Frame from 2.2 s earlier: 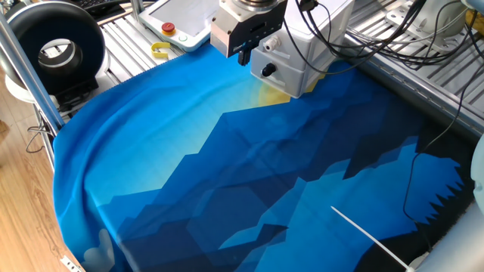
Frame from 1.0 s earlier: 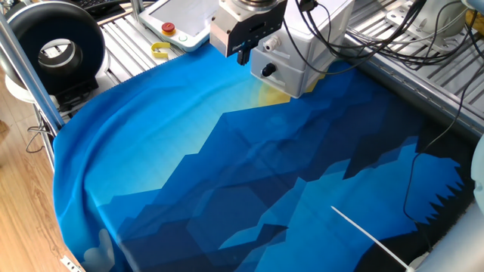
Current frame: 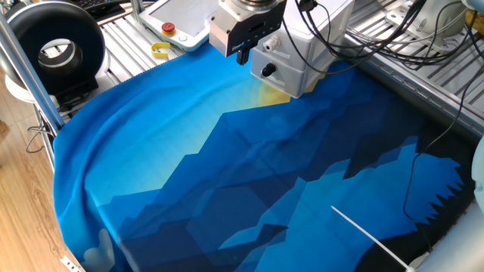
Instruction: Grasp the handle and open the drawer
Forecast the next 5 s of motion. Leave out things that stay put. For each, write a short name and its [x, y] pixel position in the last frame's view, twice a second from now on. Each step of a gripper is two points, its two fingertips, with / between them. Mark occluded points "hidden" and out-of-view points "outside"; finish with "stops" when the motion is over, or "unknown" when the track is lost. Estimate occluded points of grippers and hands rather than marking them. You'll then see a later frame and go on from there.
gripper: [241, 61]/[244, 60] [241, 61]/[243, 59] [241, 58]/[243, 57] [239, 48]/[240, 46] [240, 37]/[240, 34] [242, 40]/[242, 37] [240, 31]/[239, 28] [239, 46]/[238, 43] [239, 49]/[237, 46] [222, 35]/[221, 33] [218, 37]/[217, 34]

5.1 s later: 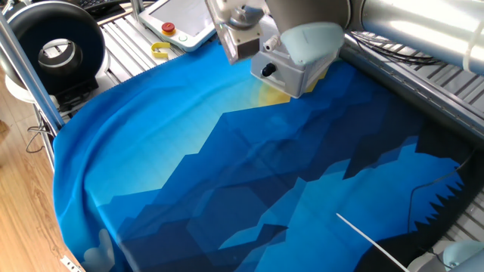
gripper: [219, 39]/[217, 36] [234, 49]/[233, 46] [259, 57]/[258, 54] [271, 52]/[270, 50] [274, 47]/[272, 44] [274, 47]/[272, 45] [267, 55]/[265, 52] [247, 71]/[245, 69] [238, 71]/[236, 69] [236, 68]/[234, 66] [240, 65]/[238, 63]

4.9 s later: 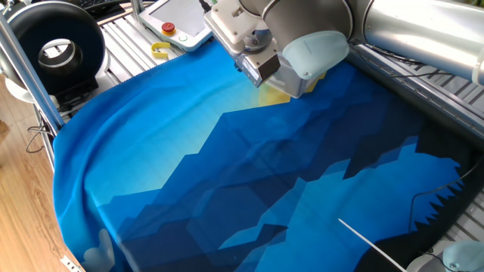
gripper: [239, 65]/[237, 63] [253, 63]/[251, 61] [242, 67]/[240, 65] [229, 68]/[227, 66] [233, 71]/[231, 69] [258, 78]/[256, 76] [267, 81]/[265, 79] [269, 78]/[267, 76] [261, 74]/[259, 72] [268, 77]/[256, 68] [271, 78]/[258, 68]

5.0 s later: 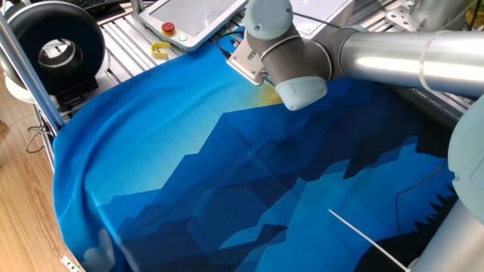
gripper: [271, 78]/[258, 68] [276, 76]/[256, 62] [275, 76]/[254, 62] [271, 74]/[258, 65] [271, 73]/[257, 64] [266, 73]/[259, 68] [263, 73]/[261, 71] [263, 71]/[261, 69] [263, 75]/[261, 73] [260, 78]/[258, 76] [260, 79]/[258, 77]

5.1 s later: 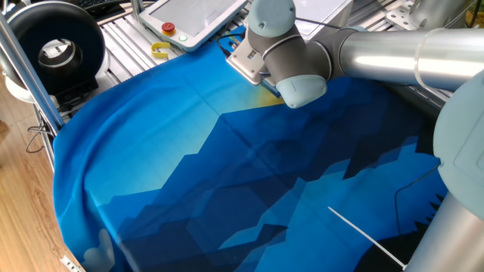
gripper: [260, 79]/[258, 78] [259, 81]/[257, 79] [260, 77]/[258, 76] [261, 75]/[251, 67] [264, 74]/[251, 65] [266, 78]/[253, 68] [269, 77]/[256, 68] [266, 73]/[259, 68] [264, 71]/[262, 70] [265, 71]/[263, 69] [261, 74]/[260, 72]

